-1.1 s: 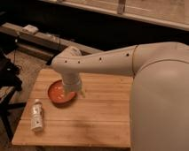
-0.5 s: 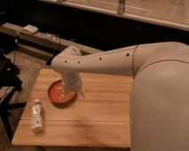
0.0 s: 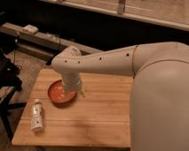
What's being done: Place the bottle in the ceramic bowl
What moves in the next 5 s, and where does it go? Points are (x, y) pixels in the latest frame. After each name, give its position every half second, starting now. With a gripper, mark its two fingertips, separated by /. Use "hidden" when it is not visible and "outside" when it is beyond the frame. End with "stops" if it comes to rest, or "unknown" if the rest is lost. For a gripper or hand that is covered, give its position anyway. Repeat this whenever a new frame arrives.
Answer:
small white plastic bottle: (37, 116) (37, 116) (37, 116) (37, 116) (37, 116) (37, 116) (37, 116) (37, 116) (37, 116) (35, 113) (33, 104)
robot's right gripper: (67, 99)/(85, 97) (67, 99)/(85, 97) (67, 99)/(85, 98) (57, 105)/(76, 102) (32, 118)/(54, 112) (17, 129)/(38, 119) (20, 126)/(40, 116) (24, 125)/(43, 116) (28, 127)/(45, 118) (35, 124)/(40, 121) (32, 113)/(34, 112)

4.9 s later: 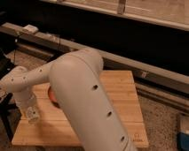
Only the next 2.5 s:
small white plastic bottle: (32, 108) (35, 91) (54, 83) (59, 84) (60, 86) (60, 90)
robot's right gripper: (33, 116)/(34, 115) (37, 99)/(38, 99) (53, 88)/(55, 88) (55, 89)/(66, 87) (51, 92)/(70, 88) (51, 92)/(70, 88)

